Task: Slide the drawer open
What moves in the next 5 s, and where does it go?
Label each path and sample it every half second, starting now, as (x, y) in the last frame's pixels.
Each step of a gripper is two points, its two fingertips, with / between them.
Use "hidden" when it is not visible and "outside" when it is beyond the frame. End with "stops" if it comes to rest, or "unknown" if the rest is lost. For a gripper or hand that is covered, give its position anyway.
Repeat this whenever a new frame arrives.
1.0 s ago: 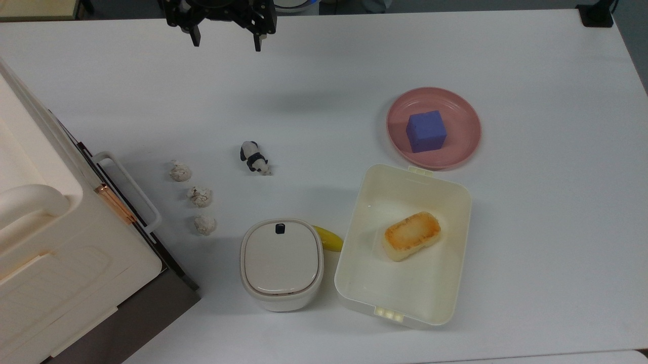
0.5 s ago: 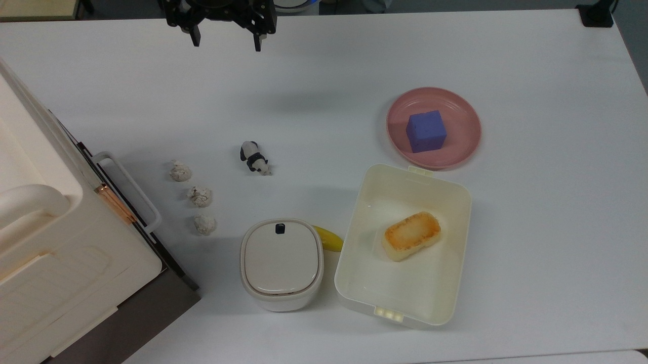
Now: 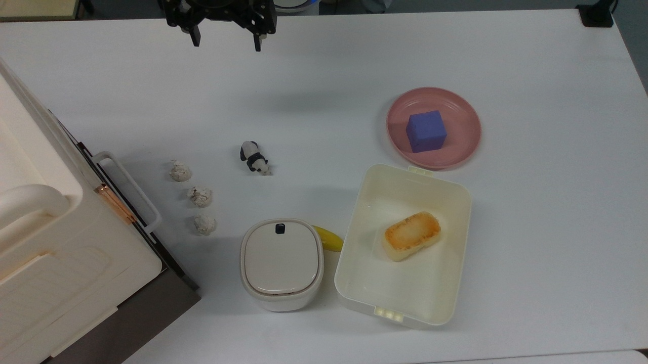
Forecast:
gripper: (201, 43)/(256, 47) (202, 44)/(257, 48) (203, 44)/(258, 48) (184, 81)/(239, 74) (149, 137)/(201, 130) (132, 187)/(181, 181) (123, 191)/(171, 187) (112, 188)/(161, 183) (135, 195)/(177, 187) (134, 194)/(169, 187) (133, 194)/(155, 190)

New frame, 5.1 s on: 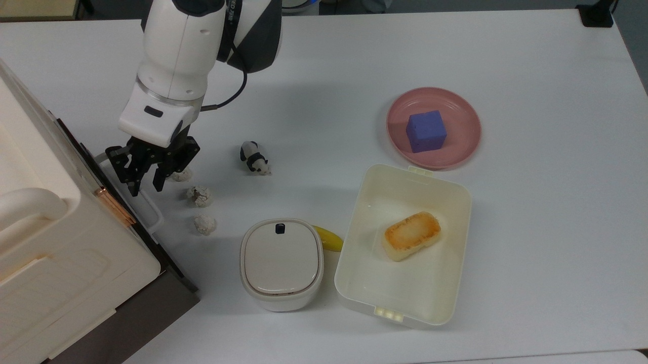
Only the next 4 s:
wooden drawer with white handle: (83, 220) (110, 204) (115, 200) (115, 200) (115, 200) (115, 200) (115, 200) (124, 195) (140, 186)
gripper: (135, 194)/(156, 190) (176, 176)/(193, 171) (251, 129)/(267, 124) (261, 108)/(277, 104) (192, 140)/(211, 137) (167, 173)/(186, 170) (163, 176)/(180, 174) (172, 175)/(184, 173) (212, 157)/(224, 154)

